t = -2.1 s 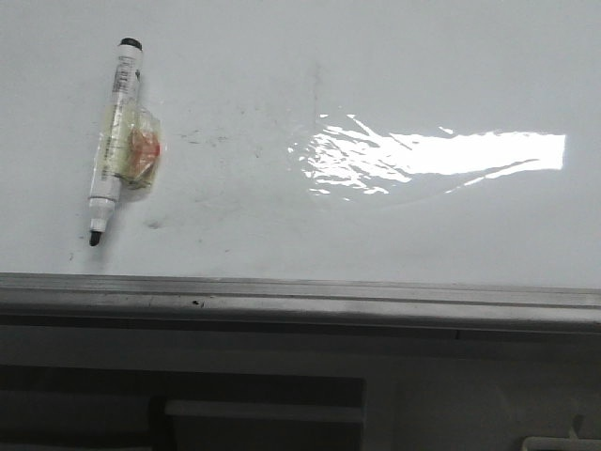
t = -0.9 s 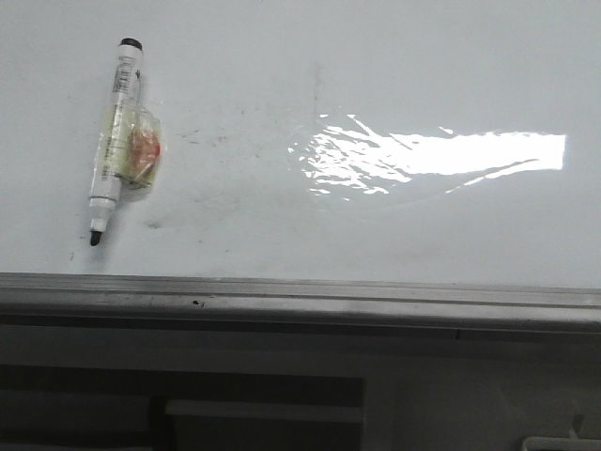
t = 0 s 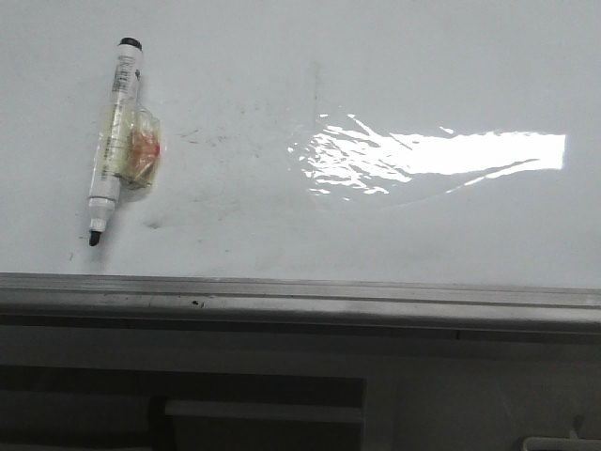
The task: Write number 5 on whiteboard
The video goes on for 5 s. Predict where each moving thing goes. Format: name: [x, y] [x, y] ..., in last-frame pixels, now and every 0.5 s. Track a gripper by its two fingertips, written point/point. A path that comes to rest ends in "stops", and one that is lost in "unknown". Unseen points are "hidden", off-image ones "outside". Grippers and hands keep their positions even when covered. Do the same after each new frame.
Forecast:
white marker with taped red magnet: [118, 142] [115, 140] [117, 140] [118, 155] [117, 193] [165, 159] [247, 126] [264, 125] [263, 133] [262, 119] [260, 103]
left gripper: outside outside outside outside [150, 199]/[117, 174] [195, 172]/[165, 144] [261, 171]/[238, 108] [272, 178]/[253, 105] [269, 185]/[252, 111] [270, 171]/[251, 100] [272, 157]/[250, 86]
right gripper: outside outside outside outside outside outside outside [387, 21]/[426, 3] [248, 39]/[329, 8] [246, 72]/[319, 35] [267, 109]/[326, 65]

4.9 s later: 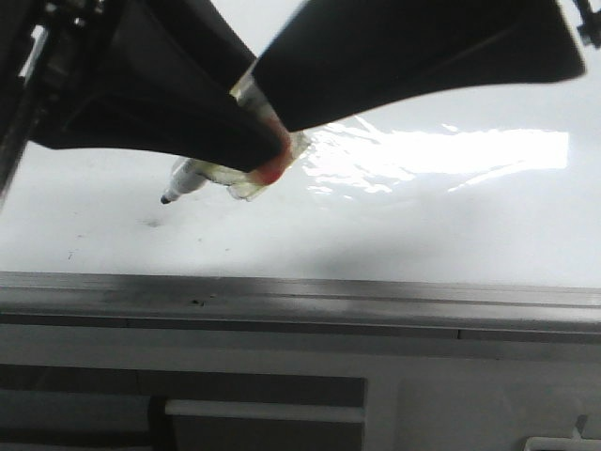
white marker with taped red magnet: [260, 103] [260, 103] [260, 100] [261, 101] [261, 102] [258, 105] [265, 53] [403, 3] [425, 2] [413, 9] [403, 43]
left gripper: [272, 157]/[250, 86] [270, 157]/[250, 86] [270, 152]/[250, 83] [271, 154]/[250, 84] [272, 156]/[250, 85] [272, 158]/[249, 88] [311, 142]/[245, 105] outside outside outside outside
right gripper: [270, 101]/[329, 61] [255, 139]/[315, 80] [255, 132]/[310, 75] [245, 121]/[300, 69] [225, 95]/[282, 60] [244, 75]/[282, 52] [258, 22]/[290, 9] [433, 1]/[461, 0] [451, 0]/[478, 0] [430, 0]/[456, 0] [415, 13]/[441, 9]

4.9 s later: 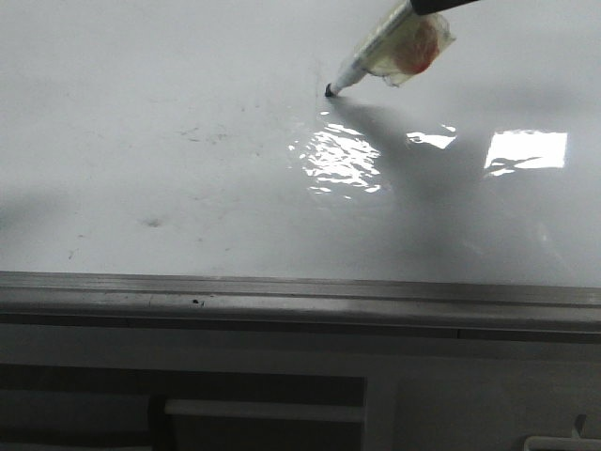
white marker with taped red magnet: [402, 31] [406, 89] [414, 114] [423, 138] [406, 40] [404, 35] [426, 46] [417, 52] [412, 58] [411, 65] [400, 71]
right gripper: [416, 2]/[441, 0] [411, 56]/[441, 45] [426, 86]/[454, 74] [441, 116]/[467, 102] [428, 9]/[455, 0] [422, 5]/[448, 0] [445, 17]/[470, 3] [432, 22]/[458, 8] [426, 29]/[453, 15] [436, 34]/[464, 18] [445, 32]/[479, 11]

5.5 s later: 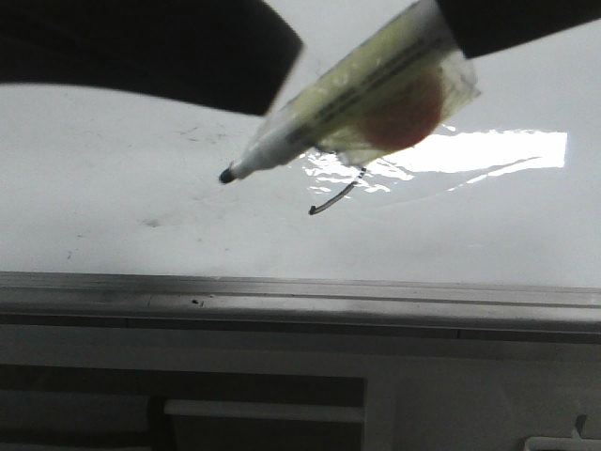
white marker with taped red magnet: [390, 77] [381, 95] [367, 98] [331, 94] [274, 109] [239, 117] [239, 117] [239, 117] [242, 145] [244, 166] [243, 166]
left gripper: [285, 80]/[221, 42] [327, 163]/[273, 89] [347, 203]/[300, 113] [323, 182]/[279, 110] [284, 168]/[242, 124] [262, 158]/[221, 131] [262, 158]/[222, 131] [263, 158]/[222, 131] [275, 157]/[219, 152] [286, 131]/[202, 147] [254, 0]/[153, 8]
right gripper: [454, 30]/[493, 5] [447, 44]/[484, 16] [451, 50]/[479, 14] [462, 47]/[479, 0] outside outside outside outside outside outside outside

